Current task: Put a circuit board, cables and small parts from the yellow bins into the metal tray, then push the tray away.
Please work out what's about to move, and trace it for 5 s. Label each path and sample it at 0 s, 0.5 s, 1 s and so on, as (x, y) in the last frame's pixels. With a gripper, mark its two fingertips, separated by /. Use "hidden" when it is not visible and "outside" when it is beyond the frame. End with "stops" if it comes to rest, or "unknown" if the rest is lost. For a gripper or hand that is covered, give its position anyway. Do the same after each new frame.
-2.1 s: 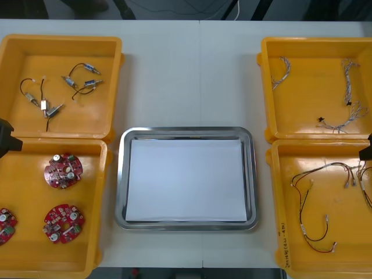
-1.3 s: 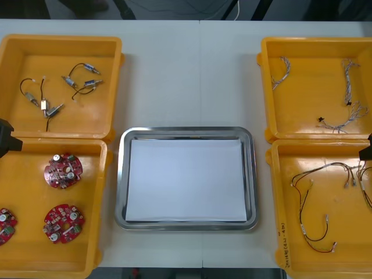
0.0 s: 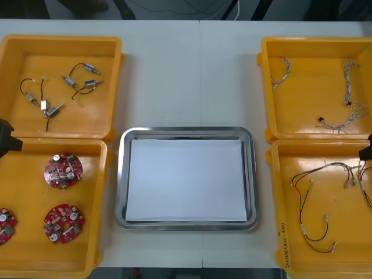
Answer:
robot's left gripper: (18, 147)/outside (18, 147)/outside (18, 147)/outside (18, 147)/outside (18, 147)/outside (18, 149)/outside (18, 152)/outside (8, 172)/outside (2, 174)/outside outside (0, 196)/outside
robot's right gripper: (361, 157)/outside (361, 157)/outside (361, 157)/outside (361, 157)/outside (361, 157)/outside (364, 155)/outside (361, 167)/outside (353, 185)/outside (330, 198)/(351, 202) (322, 209)/(343, 213) (318, 211)/(338, 216)

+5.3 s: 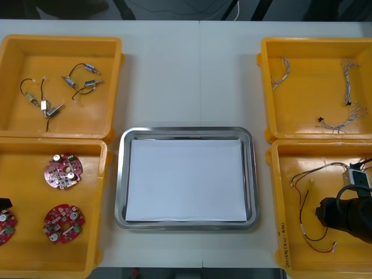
red round circuit board: (0, 227) (0, 227) (0, 227) (0, 227) (0, 227) (0, 227) (0, 228) (0, 228) (0, 228) (0, 218) hidden
multicoloured branched cable: (310, 220) (310, 220) (309, 220) (311, 217) (315, 211) (319, 201) (321, 195) (322, 197) stops
robot's left gripper: (7, 204)/outside (11, 209)/outside (12, 215)/outside (15, 220)/outside (15, 224)/outside (14, 227)/outside (12, 229)/(1, 237) (8, 232)/(5, 234) (8, 232)/(6, 233) (3, 225)/(0, 227) outside
robot's right gripper: (318, 212)/(337, 217) (314, 212)/(333, 217) (323, 213)/(323, 213) (323, 212)/(323, 212) (331, 201)/(331, 201) (338, 181)/(339, 181) (346, 180)/(347, 180) (347, 183)/(347, 184) (343, 189)/(351, 190) (342, 191)/(361, 196) (356, 168)/outside

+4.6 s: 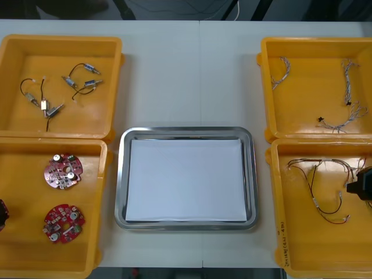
red round circuit board: (0, 216) hidden hidden (19, 161) (58, 157) (96, 152) (129, 162) (143, 179) (146, 191) (148, 196) (150, 199)
robot's left gripper: outside outside outside (22, 178)/(19, 178) (62, 168)/(59, 167) (101, 167)/(99, 167) (134, 174)/(132, 173) (146, 190)/(144, 190) (153, 205)/(150, 205) (153, 210)/(150, 209) (158, 213)/(156, 213)
robot's right gripper: (349, 188)/(369, 194) (353, 164)/outside (320, 175)/(337, 166) (318, 178)/(332, 167) (320, 195)/(335, 184) (309, 198)/(324, 188) (307, 201)/(322, 192) (307, 206)/(322, 197) (307, 206)/(323, 197) (306, 204)/(322, 196) (313, 199)/(314, 198)

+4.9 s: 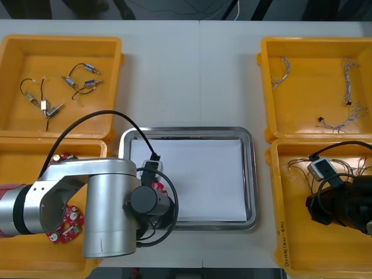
multicoloured branched cable: (320, 198) (324, 196) (342, 189) (353, 168) (355, 139) (289, 131) (242, 146) (228, 165) (220, 176) (214, 184) (210, 186)
robot's left gripper: (158, 212)/(156, 212) (159, 214)/(154, 214) (168, 213)/(149, 211) (168, 192)/(148, 194) (148, 170)/(127, 175) (109, 128)/(85, 133) (62, 120)/(40, 126) (37, 121)/(15, 120) (31, 120)/(10, 120) (44, 114)/(26, 109) (45, 116)/(32, 105)
robot's right gripper: (311, 200)/(315, 198) (317, 195)/(317, 195) (339, 193)/(340, 192) (361, 176)/(361, 175) (357, 147)/(358, 147) (294, 137)/(294, 137) (242, 149)/(243, 149) (229, 168)/(229, 167) (219, 181)/(219, 180) (216, 185)/(217, 184) (214, 195)/(214, 194)

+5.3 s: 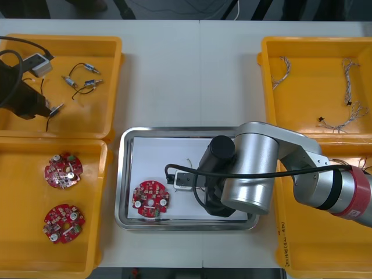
small metal solenoid with black wire: (53, 114) (53, 114) (53, 114) (53, 114) (53, 114) (53, 114) (55, 114) (56, 115) (47, 113) (37, 108) (36, 108)
robot's left gripper: (49, 114)/(36, 104) (54, 112)/(41, 103) (62, 112)/(49, 103) (67, 115)/(54, 106) (68, 116)/(55, 107) (69, 118)/(57, 110) (65, 117)/(59, 113) (65, 116)/(61, 114) (56, 117)/(52, 115) (45, 103)/(41, 101) (39, 105)/(34, 103)
robot's right gripper: (212, 196)/(213, 189) (213, 202)/(216, 183) (227, 171)/(234, 152) (244, 104)/(259, 91) (294, 70)/(314, 63) (323, 64)/(345, 63) (326, 73)/(348, 74) (342, 79)/(363, 81) (339, 90)/(359, 92) (333, 101)/(353, 104) (326, 103)/(344, 106)

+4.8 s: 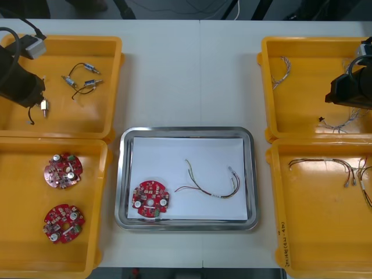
small metal solenoid with black wire: (33, 103) (40, 117) (78, 133) (121, 151) (146, 161) stops
grey twisted wire bundle: (345, 120) (345, 120) (345, 120) (345, 120) (345, 120) (339, 119) (332, 111) (326, 103) (323, 100) (322, 99) (321, 97)
robot's left gripper: (40, 102)/(35, 100) (49, 113)/(43, 111) (84, 129)/(78, 127) (122, 149)/(116, 149) (147, 158)/(142, 157) (149, 159)/(144, 159) (157, 158)/(139, 157) (158, 156)/(140, 155) (143, 143)/(122, 145) (111, 113)/(90, 118) (72, 105)/(52, 109)
robot's right gripper: (327, 101)/(345, 104) (323, 106)/(341, 110) (315, 116)/(332, 119) (311, 118)/(328, 121) (316, 120)/(321, 121) (316, 118)/(319, 118) (314, 103)/(317, 103) (315, 83)/(318, 84) (315, 78)/(317, 78) (314, 73)/(317, 74) (307, 73)/(321, 75)

